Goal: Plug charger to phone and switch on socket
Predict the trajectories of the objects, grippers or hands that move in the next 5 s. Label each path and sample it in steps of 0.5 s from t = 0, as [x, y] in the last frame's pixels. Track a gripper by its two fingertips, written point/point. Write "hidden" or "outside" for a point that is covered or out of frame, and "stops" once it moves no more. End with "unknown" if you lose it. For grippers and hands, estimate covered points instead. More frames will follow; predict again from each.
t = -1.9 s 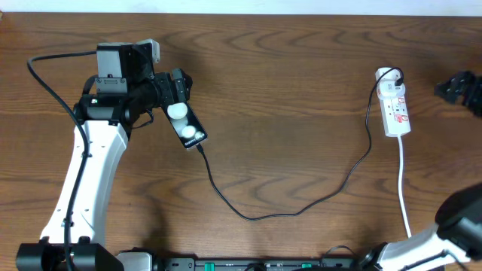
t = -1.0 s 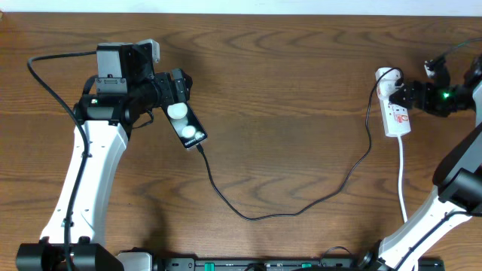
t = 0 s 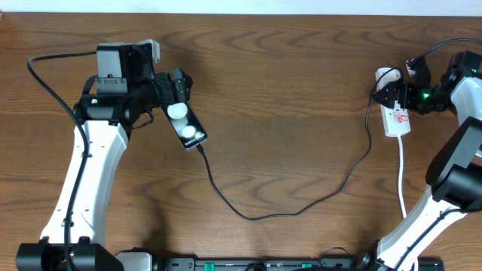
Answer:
robot's right gripper: [374, 97]/[398, 101] [376, 99]/[401, 103] [382, 93]/[409, 97] [378, 91]/[404, 96] [375, 92]/[400, 98] [375, 91]/[400, 98] [374, 91]/[399, 96] [374, 91]/[399, 97] [379, 96]/[406, 104] [377, 93]/[402, 101] [376, 91]/[401, 99]

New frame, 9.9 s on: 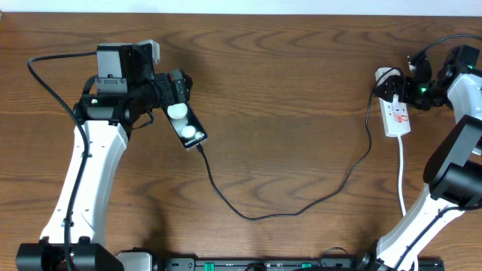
robot's left gripper: [161, 86]/[193, 82] [161, 86]/[193, 82] [161, 86]/[193, 82] [161, 86]/[193, 82] [161, 86]/[193, 82] [161, 86]/[193, 82] [149, 106]/[183, 101] [127, 132]/[165, 129] [123, 142]/[162, 143] [131, 152]/[169, 155] [130, 153]/[168, 155]
robot's right gripper: [374, 92]/[399, 98] [373, 95]/[398, 102] [393, 114]/[422, 127] [428, 93]/[465, 108] [434, 84]/[473, 101] stops

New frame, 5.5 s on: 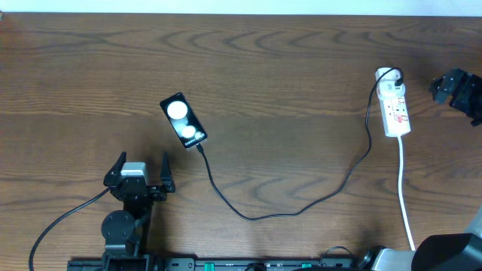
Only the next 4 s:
robot's right gripper: [434, 84]/[472, 101] [434, 84]/[472, 101] [414, 49]/[458, 53] [356, 108]/[402, 96] [344, 153]/[386, 144] [345, 157]/[388, 149] stops

